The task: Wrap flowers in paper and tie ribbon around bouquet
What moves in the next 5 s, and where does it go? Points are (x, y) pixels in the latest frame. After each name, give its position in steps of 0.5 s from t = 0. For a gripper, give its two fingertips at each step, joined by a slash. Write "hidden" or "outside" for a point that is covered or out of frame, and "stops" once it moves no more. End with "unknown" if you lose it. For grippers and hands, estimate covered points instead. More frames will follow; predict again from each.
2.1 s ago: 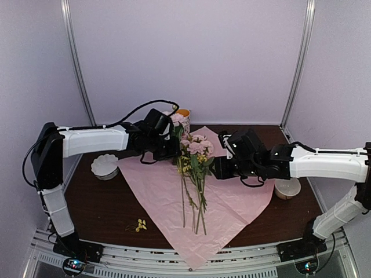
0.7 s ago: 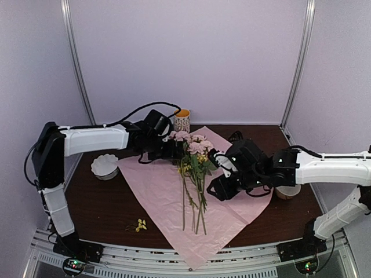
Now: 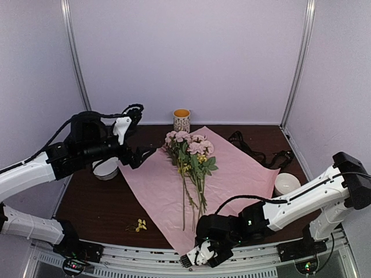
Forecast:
pink and purple wrapping paper: (197, 192) (197, 192) (197, 192) (197, 192) (198, 191) (200, 187) (201, 186) (200, 184) stops
robot's left gripper: (140, 130)/(156, 149) (137, 135)/(149, 158) (160, 211)/(151, 234) (171, 228)/(157, 241) (172, 229)/(172, 229) (172, 224)/(172, 225) (171, 224)/(171, 224) (169, 224)/(169, 224) (166, 226)/(166, 226) (174, 216)/(168, 233) (182, 218)/(180, 227)
robot's right gripper: (204, 263)/(196, 248) (202, 262)/(194, 249) (199, 252)/(195, 240) (198, 241)/(199, 229) (201, 236)/(202, 225) (209, 261)/(206, 244) (208, 255)/(208, 246) (204, 240)/(204, 240) (208, 219)/(208, 219) (201, 218)/(201, 218) (200, 216)/(200, 216)

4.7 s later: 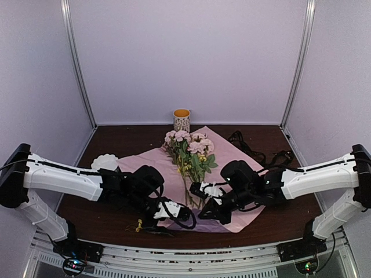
robot's left gripper: (179, 219)/(173, 235) (183, 220)/(183, 221) (182, 218)/(182, 218) (180, 216)/(180, 216) (176, 214)/(177, 221) (175, 220)/(176, 224) (175, 220)/(176, 225) (175, 220)/(176, 224) (175, 220)/(177, 224) (175, 220)/(176, 224) (169, 215)/(170, 220)
robot's right gripper: (199, 216)/(199, 216) (199, 216)/(200, 214) (207, 225)/(209, 221) (211, 223)/(211, 223) (213, 223)/(213, 223) (215, 222)/(216, 221) (208, 210)/(209, 210) (211, 225)/(211, 225) (231, 226)/(232, 226) (207, 223)/(207, 223) (207, 229)/(207, 229)

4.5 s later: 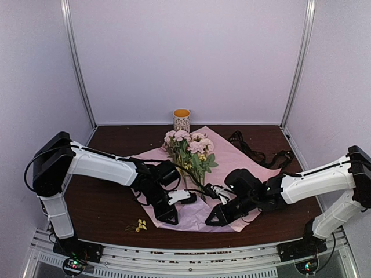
pink and purple wrapping paper: (199, 182) (199, 182) (199, 182) (199, 182) (199, 182) (199, 182) (199, 182) (199, 182) (199, 182) (207, 181) (216, 181)
robot's left gripper: (175, 220)/(176, 224) (169, 214)/(171, 219) (179, 227)/(178, 230) (161, 225)/(161, 226) (144, 192)/(149, 199) (133, 191)/(141, 193) (134, 191)/(143, 191) (123, 188)/(133, 187) (133, 183)/(134, 183) (153, 169)/(153, 169) (185, 155)/(185, 155)
robot's right gripper: (206, 223)/(206, 223) (207, 229)/(207, 229) (206, 229)/(206, 229) (206, 229)/(206, 229) (205, 227)/(205, 227) (190, 219)/(190, 219) (187, 221)/(187, 221) stops

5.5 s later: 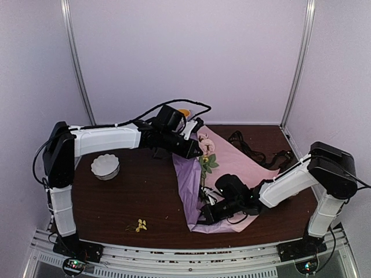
robot's left gripper: (201, 154)/(201, 154) (202, 159)/(202, 159) (202, 161)/(202, 161) (202, 158)/(202, 158) (181, 141)/(190, 146) (162, 138)/(166, 148) (166, 143)/(169, 153) (166, 151)/(167, 151) (162, 148)/(162, 148) (150, 137)/(155, 144) (168, 149)/(172, 155)
robot's right gripper: (193, 221)/(193, 221) (207, 207)/(209, 207) (200, 200)/(209, 198) (205, 207)/(205, 207) (216, 214)/(216, 214) (216, 214)/(216, 214) (218, 217)/(218, 217) (219, 219)/(219, 219) (214, 219)/(214, 219) (214, 223)/(214, 223) (214, 223)/(214, 223)

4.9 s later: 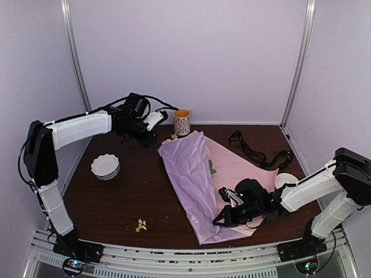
pink and purple wrapping paper: (216, 185) (216, 185) (217, 185) (217, 185) (220, 184) (222, 184) (222, 183) (222, 182) (213, 181) (207, 182) (204, 181)
robot's left gripper: (153, 137)/(159, 143) (161, 164)/(166, 168) (148, 145)/(153, 148) (195, 188)/(199, 195) (200, 187)/(203, 194) (200, 187)/(203, 194) (200, 187)/(203, 194) (200, 186)/(204, 194) (200, 186)/(204, 193) (199, 183)/(203, 187) (194, 165)/(199, 169)
robot's right gripper: (214, 223)/(214, 223) (214, 223)/(214, 223) (215, 223)/(215, 223) (216, 223)/(216, 223) (232, 203)/(240, 204) (270, 196)/(282, 205) (267, 194)/(276, 200) (264, 185)/(264, 185) (213, 174)/(213, 174) (197, 188)/(197, 188) (199, 204)/(199, 204)

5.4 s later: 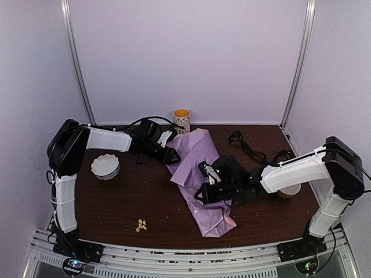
pink and purple wrapping paper: (202, 180) (195, 178) (194, 178) (194, 178) (194, 178) (192, 175) (190, 174) stops
long-stemmed pink flower: (191, 176) (191, 175) (189, 175) (189, 175) (189, 175) (186, 174) stops
robot's left gripper: (174, 158)/(181, 161) (178, 163)/(185, 167) (161, 143)/(170, 145) (154, 175)/(162, 173) (165, 172)/(170, 169) (167, 153)/(167, 153) (162, 167)/(162, 167) (163, 165)/(163, 165) stops
robot's right gripper: (195, 197)/(195, 197) (177, 181)/(177, 181) (180, 189)/(180, 189) (179, 189)/(179, 189) (180, 189)/(180, 189) (180, 187)/(184, 186) (186, 210)/(190, 207) (189, 218)/(191, 216) (196, 238)/(198, 236) (191, 225)/(193, 223) (221, 185)/(229, 181)

